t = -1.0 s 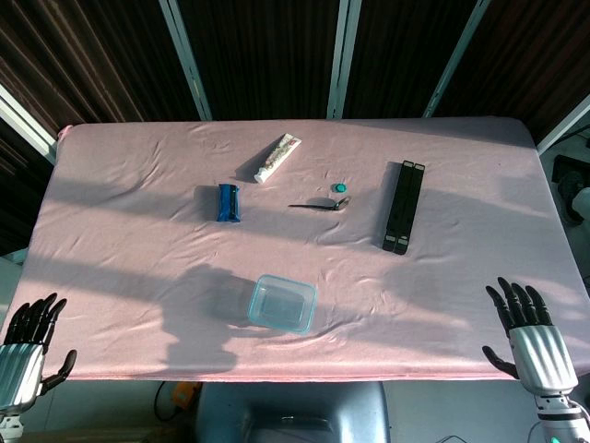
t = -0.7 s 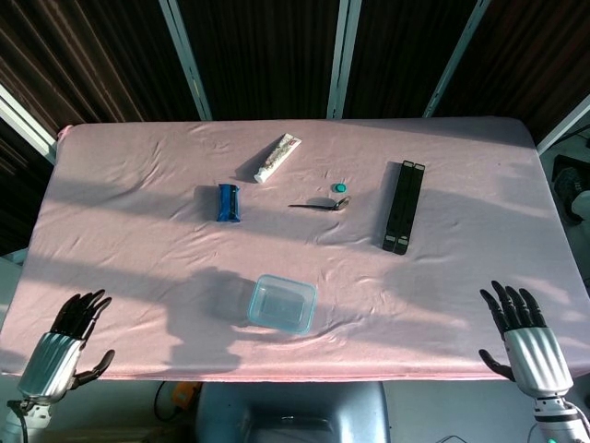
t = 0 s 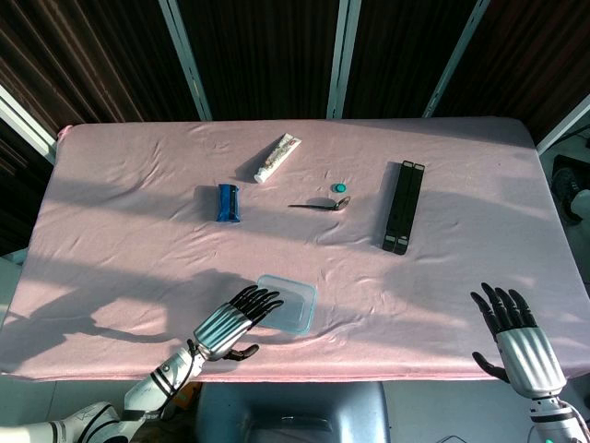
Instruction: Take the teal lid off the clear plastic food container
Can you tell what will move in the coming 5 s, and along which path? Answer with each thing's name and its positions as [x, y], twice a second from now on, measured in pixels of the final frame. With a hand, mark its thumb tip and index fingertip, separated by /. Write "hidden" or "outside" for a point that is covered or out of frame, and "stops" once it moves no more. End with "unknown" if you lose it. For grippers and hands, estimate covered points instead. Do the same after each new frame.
left robot hand: [257, 346]/[282, 302] [275, 332]/[301, 290] [274, 324]/[298, 281] [279, 325]/[303, 281] [283, 327]/[307, 282] [282, 329]/[302, 286] [281, 330]/[300, 286] [279, 329]/[298, 286] [277, 328]/[297, 286] [276, 329]/[299, 288] [274, 334]/[299, 294]
right robot hand: [474, 353]/[472, 293] [472, 359]/[467, 297] [470, 359]/[466, 298] [426, 349]/[409, 293] [350, 346]/[338, 324] [318, 341]/[309, 325] [310, 342]/[304, 328] [306, 341]/[303, 328] [305, 338]/[303, 325] [306, 332]/[304, 318] [304, 321]/[302, 309]

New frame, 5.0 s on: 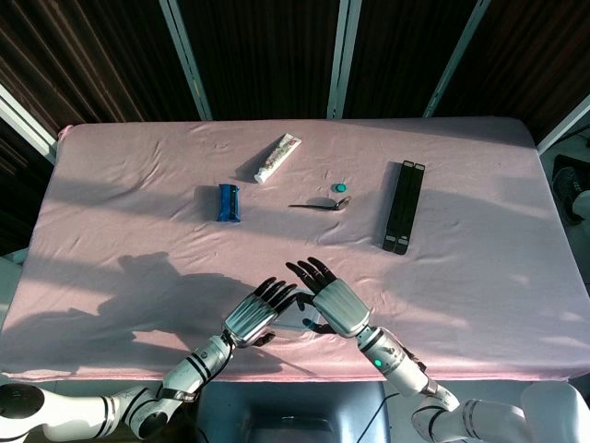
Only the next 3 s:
teal lid: [291, 308] [293, 311] [297, 305] [299, 294] [346, 267] [367, 275] [365, 277]
left robot hand: [274, 334]/[299, 294] [275, 339]/[303, 298] [277, 327]/[302, 288] [251, 305]/[271, 262] [189, 281]/[200, 234] [146, 288]/[149, 240] [91, 314]/[87, 264]
right robot hand: [304, 321]/[302, 309] [301, 323]/[307, 318] [305, 318]/[312, 317] [308, 312]/[316, 313] [351, 283]/[359, 287] [375, 300]/[373, 291] [431, 328]/[414, 268]

